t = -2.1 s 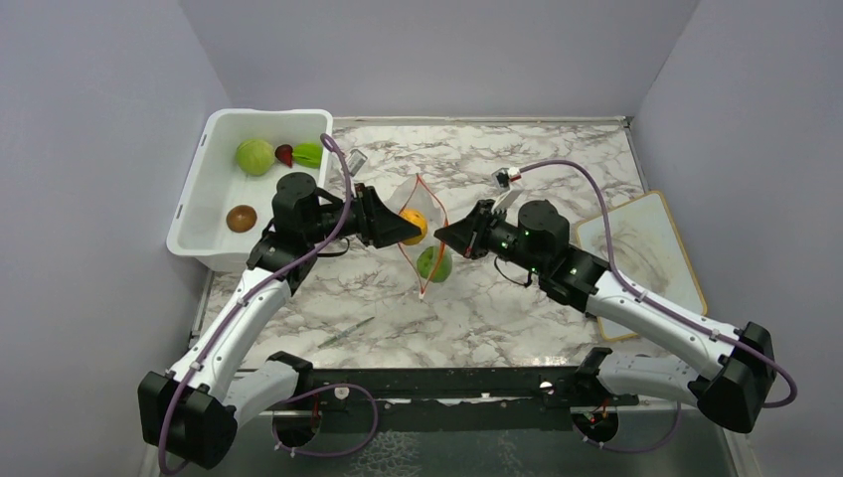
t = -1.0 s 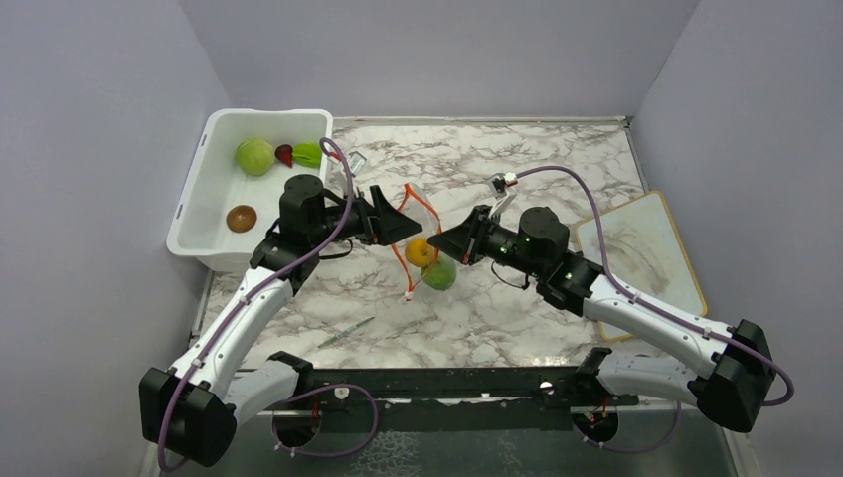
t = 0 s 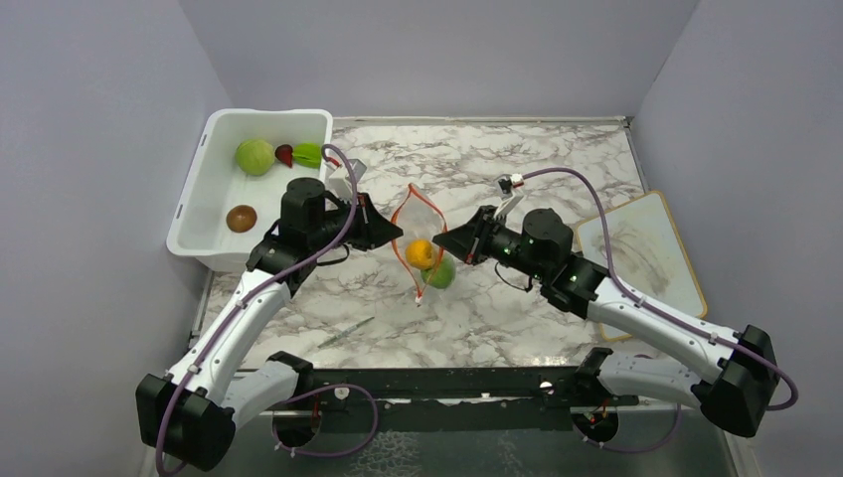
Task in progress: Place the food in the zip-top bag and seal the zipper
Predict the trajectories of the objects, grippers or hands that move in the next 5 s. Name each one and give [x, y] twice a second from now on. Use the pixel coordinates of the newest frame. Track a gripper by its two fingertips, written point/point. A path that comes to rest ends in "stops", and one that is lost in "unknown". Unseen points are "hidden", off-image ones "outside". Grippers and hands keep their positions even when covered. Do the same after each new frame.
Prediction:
clear zip-top bag with orange zipper: [425, 245] [436, 239] [443, 231] [451, 227] [459, 224] [464, 238] [487, 237] [491, 234] [477, 243] stops
orange fruit: [421, 254] [431, 249] [439, 243] [456, 235] [473, 228] [474, 232] hidden [510, 228] hidden hidden hidden
round green lime: [437, 271] [444, 265] [444, 256] [458, 251] [472, 245] [473, 248] [497, 261] [498, 254] [491, 264] stops
robot's left gripper: [403, 230]/[403, 230] [415, 210]/[415, 210] [435, 215]/[435, 215] [425, 205]/[425, 205] [430, 215]/[430, 215] [436, 229]/[436, 229] [429, 217]/[448, 219] [382, 174]/[420, 180] [314, 161]/[353, 160] [266, 143]/[304, 144] [243, 154]/[280, 155]
robot's right gripper: [435, 237]/[436, 237] [442, 245]/[444, 245] [446, 229]/[447, 229] [465, 225]/[466, 225] [461, 207]/[462, 207] [477, 218]/[478, 217] [500, 227]/[502, 227] [514, 218]/[516, 218] [471, 241]/[473, 241] stops

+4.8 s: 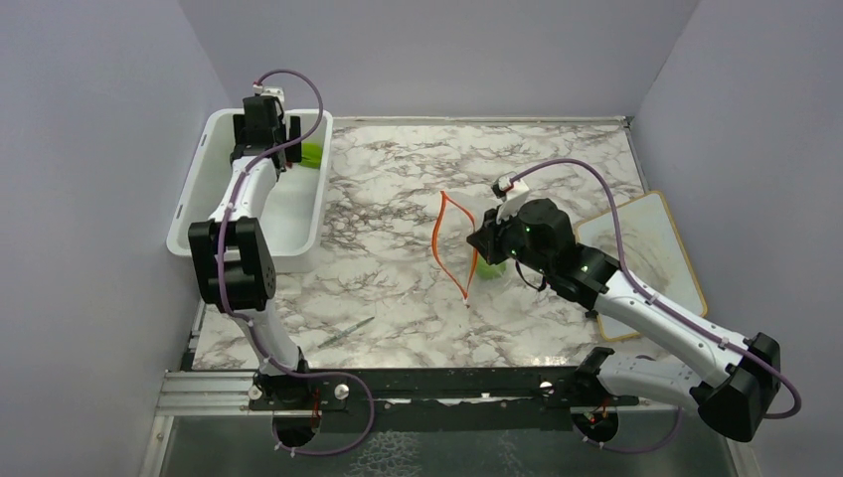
clear zip-top bag with orange zipper: [473, 246] [469, 248] [464, 244] [462, 246] [464, 250] [466, 253] [468, 253] [466, 253] [461, 253] [457, 248] [453, 244]
round green lime: [490, 264] [488, 264] [482, 262] [480, 263] [479, 264] [476, 266] stops
pale green cabbage: hidden hidden hidden hidden hidden hidden hidden [273, 179] hidden [338, 179] [386, 213]
robot's left gripper: [250, 150]/[286, 150] [235, 149]/[271, 150] [235, 141]/[271, 142] [240, 156]/[273, 157] [239, 156]/[268, 157] [243, 161]/[268, 161] [245, 168]/[269, 167] [261, 177]/[284, 176] [269, 158]/[293, 154] [323, 176]/[343, 173] [369, 207]/[382, 206]
robot's right gripper: [468, 237]/[470, 236] [466, 239]/[467, 239] [463, 235]/[464, 234] [463, 236]/[465, 236] [467, 238]/[468, 238] [471, 244]/[473, 243] [474, 246]/[476, 245] [472, 248]/[473, 247] [465, 248]/[466, 248] [460, 240]/[461, 239] [451, 236]/[453, 236]

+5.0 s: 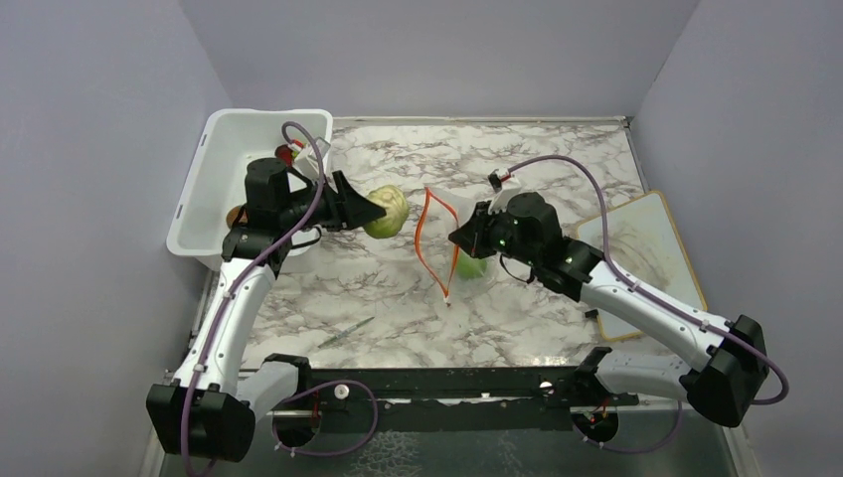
clear zip-top bag with orange zipper: [453, 244] [447, 243] [445, 245] [436, 246] [431, 247] [428, 252] [432, 259] [444, 263] stops
round green lime: [472, 264] [461, 264] [457, 265] [449, 275] [446, 275] [451, 273] [457, 276] [472, 278] [472, 277] stops
pale green cabbage: [385, 212] [407, 227] [417, 237] [412, 239] [417, 246] [425, 257] [433, 266] [446, 270] stops
robot's left gripper: [371, 210]/[384, 209] [401, 233]/[409, 231] [408, 235]/[415, 232] [401, 239]/[412, 235] [403, 235]/[418, 229] [399, 229]/[417, 226] [374, 194]/[403, 198] [306, 162]/[337, 160] [257, 167]/[276, 156] [268, 156]/[281, 149] [268, 147]/[282, 140]
robot's right gripper: [450, 234]/[452, 234] [443, 232]/[444, 232] [441, 235]/[443, 235] [431, 238]/[432, 238] [430, 236]/[431, 236] [432, 234]/[433, 233] [448, 236]/[450, 235] [460, 242]/[462, 241] [456, 228]/[458, 228] stops

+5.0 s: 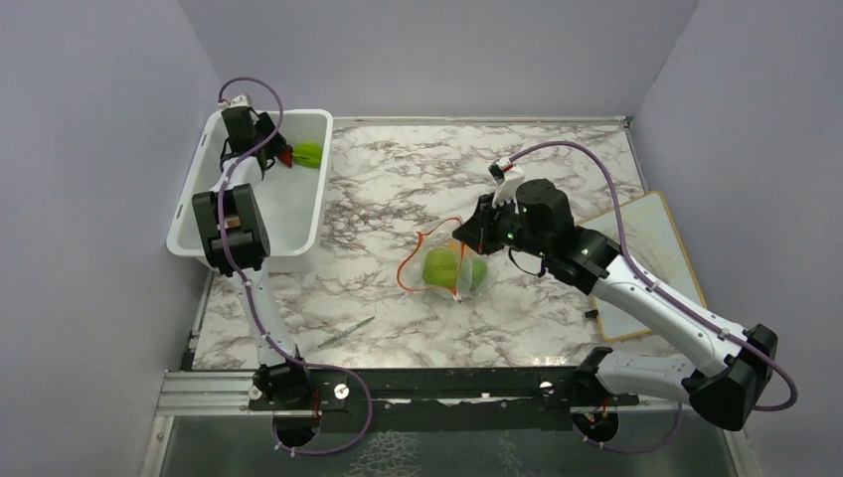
small dark red fruit: [285, 156] [285, 156] [285, 156] [285, 156] [283, 159] [278, 157] [294, 156] [338, 165] [374, 199] [408, 241] [423, 260]
robot's left gripper: [268, 147]/[282, 140] [274, 153]/[289, 146] [273, 151]/[288, 144] [273, 156]/[290, 147] [275, 158]/[288, 151] [269, 158]/[283, 150] [278, 149]/[291, 140] [333, 154]/[345, 149] [373, 184]/[384, 185] [411, 226]/[419, 229] [428, 244]/[436, 247]
robot's right gripper: [454, 233]/[455, 232] [454, 233]/[455, 233] [454, 233]/[455, 233] [456, 236]/[458, 235] [463, 240]/[464, 240] [466, 244]/[468, 244] [461, 239]/[462, 238] [453, 234]/[455, 234] [448, 233]/[450, 233] stops

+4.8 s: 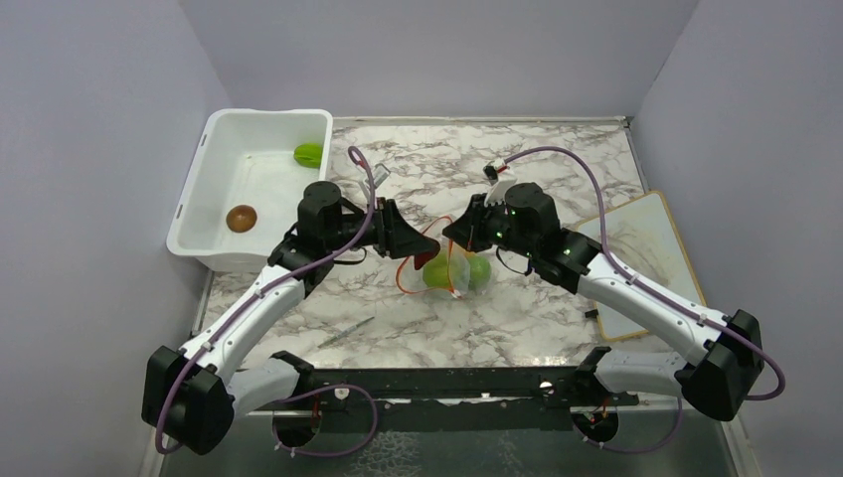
small dark red fruit: [425, 256] [420, 266] [421, 274] [427, 280] stops
robot's left gripper: [427, 240]/[435, 243] [424, 243]/[437, 247] [422, 235]/[438, 241] [397, 189]/[427, 197] [333, 155]/[372, 154] [271, 154]/[300, 143] [272, 165]/[296, 151] [275, 171]/[290, 149] [297, 175]/[305, 153] [302, 166]/[308, 145] [304, 163]/[308, 147]
robot's right gripper: [444, 230]/[446, 230] [446, 229]/[447, 228] [447, 229]/[448, 229] [455, 236]/[457, 235] [460, 241]/[461, 240] [462, 241]/[463, 241] [460, 239]/[462, 238] stops

